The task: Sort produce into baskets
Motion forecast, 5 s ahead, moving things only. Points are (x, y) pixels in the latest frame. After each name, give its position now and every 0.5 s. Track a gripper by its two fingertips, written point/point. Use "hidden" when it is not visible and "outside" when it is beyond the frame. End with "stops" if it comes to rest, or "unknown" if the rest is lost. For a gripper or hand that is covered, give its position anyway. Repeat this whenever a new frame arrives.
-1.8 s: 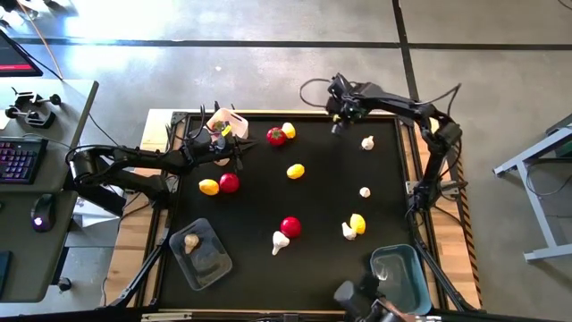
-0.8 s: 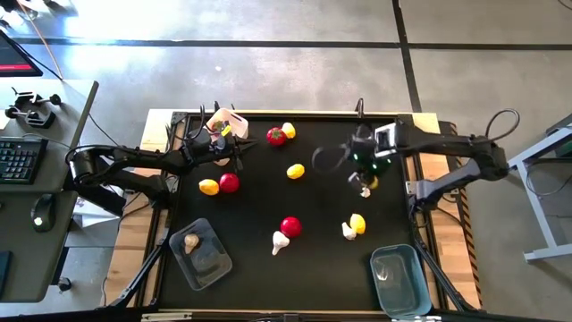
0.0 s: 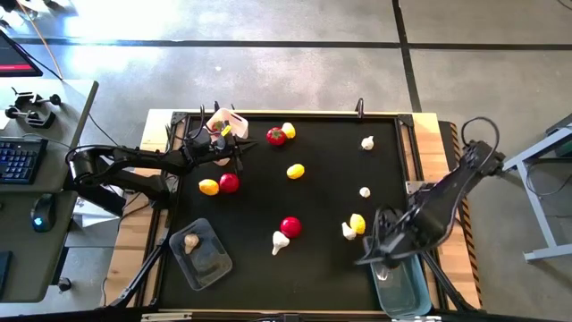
small garlic bulb: (365, 192) (365, 192) (365, 192) (365, 192) (365, 192) (365, 192) hidden hidden hidden (349, 186) (302, 160)
left gripper: (258, 140)/(258, 143) (258, 140)/(258, 143) (258, 140)/(258, 143) (258, 140)/(258, 143) (258, 140)/(258, 143) (258, 140)/(258, 143) (258, 141)/(258, 144) (258, 141)/(258, 144) (258, 141)/(258, 144) (258, 141)/(258, 144) (261, 154)/(261, 157)
right gripper: (396, 255)/(384, 247) (391, 269)/(378, 260) (391, 271)/(378, 262) (394, 272)/(375, 259) (392, 267)/(374, 252) (372, 233)/(361, 214) (368, 216)/(364, 196) (365, 199)/(366, 179) (363, 195)/(366, 188) (349, 189)/(350, 182) (305, 161)/(305, 158)

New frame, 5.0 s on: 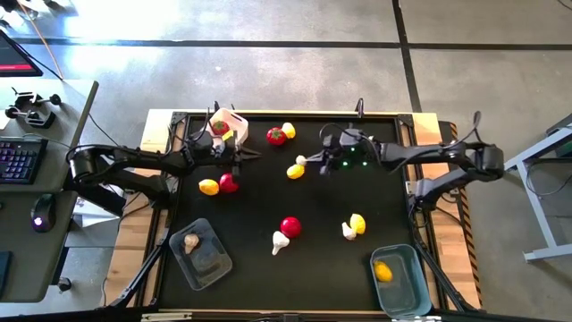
small garlic bulb: (302, 160) (289, 157) (289, 158) (289, 160) (288, 162) (279, 169) (249, 200) (219, 232) (207, 246) stops
left gripper: (261, 154)/(261, 157) (273, 152)/(273, 163) (285, 149)/(283, 164) (287, 154)/(285, 165) (288, 159)/(285, 166) (279, 165)/(277, 172) (251, 197)/(247, 202) (221, 230)/(215, 233) (211, 242)/(201, 246) (215, 241)/(197, 247) (236, 222)/(226, 226)
right gripper: (305, 161)/(305, 158) (293, 158)/(293, 156) (292, 159)/(292, 156) (292, 160)/(292, 157) (292, 161)/(293, 156) (292, 160)/(294, 147) (292, 157)/(296, 144) (292, 157)/(295, 144) (292, 157)/(295, 144) (292, 157)/(295, 144) (294, 178)/(297, 164)

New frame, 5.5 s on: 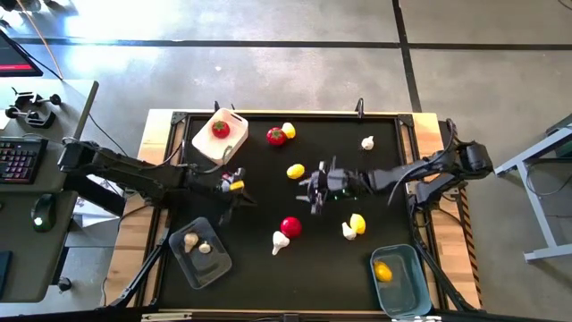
red tomato: (290, 227) (290, 227) (290, 227) (291, 226) (289, 219) (276, 199) (254, 163) (232, 140) (231, 134) stops
left gripper: (257, 203)/(256, 206) (260, 196)/(259, 199) (261, 195)/(260, 198) (262, 192)/(261, 195) (260, 187)/(259, 190) (247, 170)/(248, 172) (228, 141)/(230, 144) (215, 128)/(217, 131) stops
right gripper: (296, 198)/(299, 183) (297, 219)/(301, 203) (291, 230)/(298, 209) (283, 233)/(292, 212) (283, 229)/(291, 209) (273, 208)/(279, 188) (248, 173)/(254, 153) (228, 149)/(234, 130) (226, 143)/(232, 125) stops

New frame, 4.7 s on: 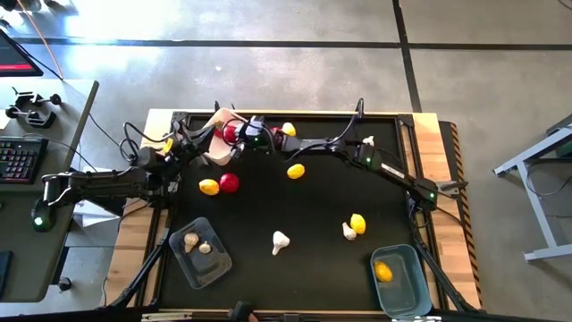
red tomato: (231, 134) (230, 133) (230, 132) (230, 135) (229, 140) (229, 145) stops
left gripper: (214, 125)/(215, 128) (214, 125)/(216, 128) (214, 125)/(216, 128) (214, 125)/(216, 128) (213, 126)/(214, 128) (211, 126)/(213, 129) (211, 127)/(213, 129) (212, 127)/(214, 130) (213, 128)/(214, 131) (213, 128)/(215, 131) (219, 138)/(220, 141)
right gripper: (225, 143)/(231, 125) (225, 142)/(231, 124) (225, 141)/(231, 123) (225, 143)/(231, 126) (224, 149)/(231, 131) (224, 154)/(230, 137) (223, 157)/(230, 137) (227, 160)/(233, 136) (234, 160)/(240, 138) (247, 161)/(252, 140) (261, 163)/(265, 149)

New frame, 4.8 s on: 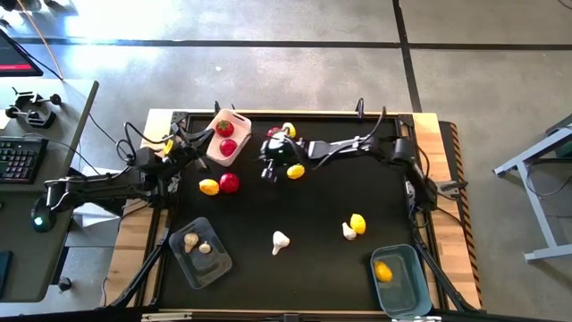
left gripper: (214, 129)/(215, 131) (227, 151)/(227, 156) (223, 163)/(219, 177) (215, 171)/(211, 191) (208, 175)/(205, 197) (204, 178)/(204, 199) (201, 179)/(202, 199) (200, 180)/(202, 199) (200, 181)/(203, 197) (198, 185)/(205, 196) (207, 183)/(213, 194)
right gripper: (258, 161)/(263, 141) (265, 166)/(267, 161) (275, 159)/(276, 156) (280, 157)/(280, 154) (280, 156)/(280, 153) (281, 155)/(281, 152) stops

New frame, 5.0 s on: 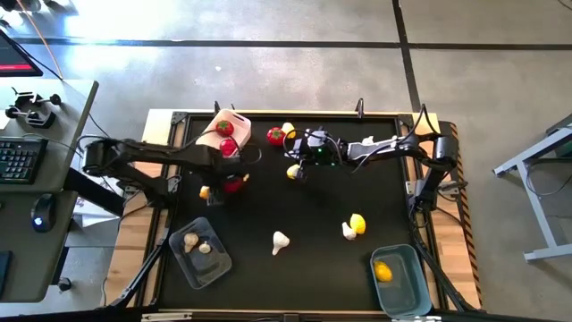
yellow lemon: (207, 191) (245, 181) (262, 170) (266, 159) (272, 157) (274, 157) (293, 163) (332, 198) (371, 236) (396, 260) (396, 260)
left gripper: (207, 183)/(213, 194) (245, 178)/(250, 183) (262, 168)/(266, 171) (266, 157)/(269, 161) (269, 156)/(272, 159) (271, 148)/(273, 160) (267, 140)/(268, 156) stops
right gripper: (285, 156)/(285, 153) (277, 167)/(277, 164) (274, 170)/(274, 162) (274, 168)/(276, 152) (273, 167)/(275, 147) (272, 165)/(274, 148) (290, 173)/(294, 155) (332, 206)/(331, 190) (376, 242)/(366, 230) (403, 264)/(389, 254) (403, 266)/(389, 256)

